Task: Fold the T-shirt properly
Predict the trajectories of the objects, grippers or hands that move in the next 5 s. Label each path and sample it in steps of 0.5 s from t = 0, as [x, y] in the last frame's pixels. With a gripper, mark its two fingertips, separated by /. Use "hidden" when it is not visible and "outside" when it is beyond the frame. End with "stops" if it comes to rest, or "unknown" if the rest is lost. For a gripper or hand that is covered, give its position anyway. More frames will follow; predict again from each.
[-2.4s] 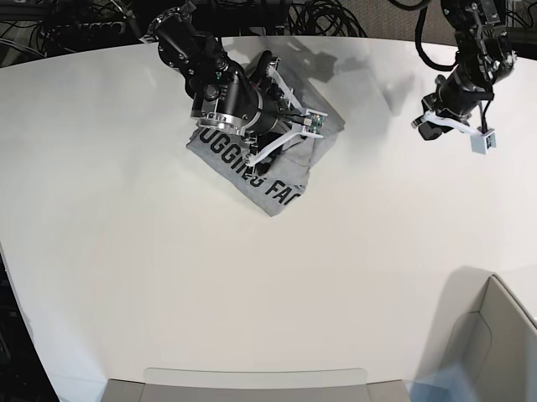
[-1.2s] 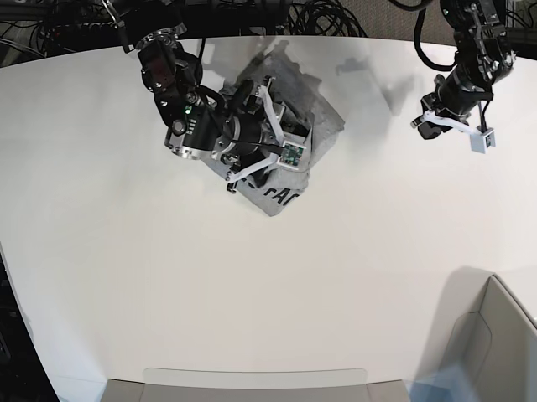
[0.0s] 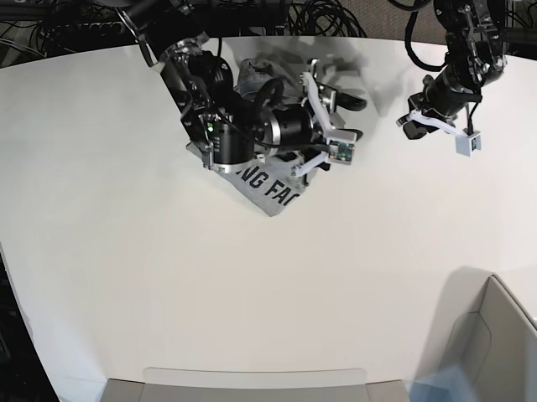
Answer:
grey printed T-shirt: [267, 134] [266, 134] [266, 135] [266, 135] [269, 133] [273, 133] [278, 138] [287, 147] [301, 164] [314, 181] [335, 204]
robot's left gripper: [405, 129]/[405, 129] [399, 145]/[398, 145] [308, 142]/[308, 142] [233, 112]/[232, 112] [310, 152]/[310, 152] [315, 151]/[315, 151] [248, 80]/[248, 80] [293, 98]/[293, 97] [359, 196]/[358, 196] [282, 168]/[282, 168] [304, 140]/[303, 140]
robot's right gripper: [356, 108]/[350, 133] [239, 209]/[230, 220] [184, 167]/[183, 167] [175, 166]/[175, 166] [175, 164]/[175, 165] [175, 171]/[175, 171] [210, 194]/[210, 195] [222, 161]/[221, 161] [249, 110]/[249, 110] [125, 190]/[124, 190] [121, 174]/[120, 175]

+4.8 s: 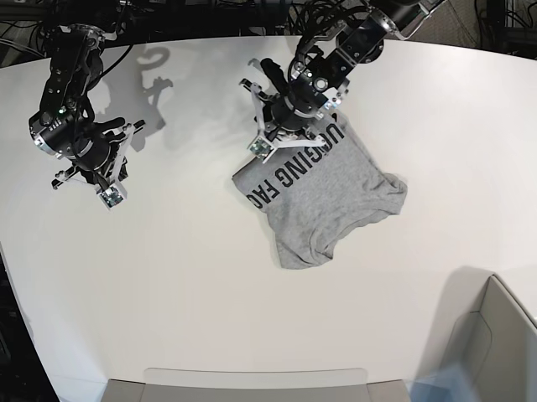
grey printed T-shirt: [322, 192] [344, 211] [348, 213] [372, 208] [433, 197] stops
robot's left gripper: [263, 136]/[262, 136] [361, 156]/[360, 156] [331, 213]/[330, 212] [344, 191]/[344, 191] [422, 179]/[422, 178] [426, 210]/[425, 210] [411, 86]/[411, 85] outside outside outside outside
robot's right gripper: [120, 176]/[119, 176] [121, 172]/[121, 172] [123, 161]/[122, 161] [123, 154]/[123, 154] [124, 155]/[124, 155] [151, 153]/[150, 154] [141, 47]/[141, 47] outside outside outside outside

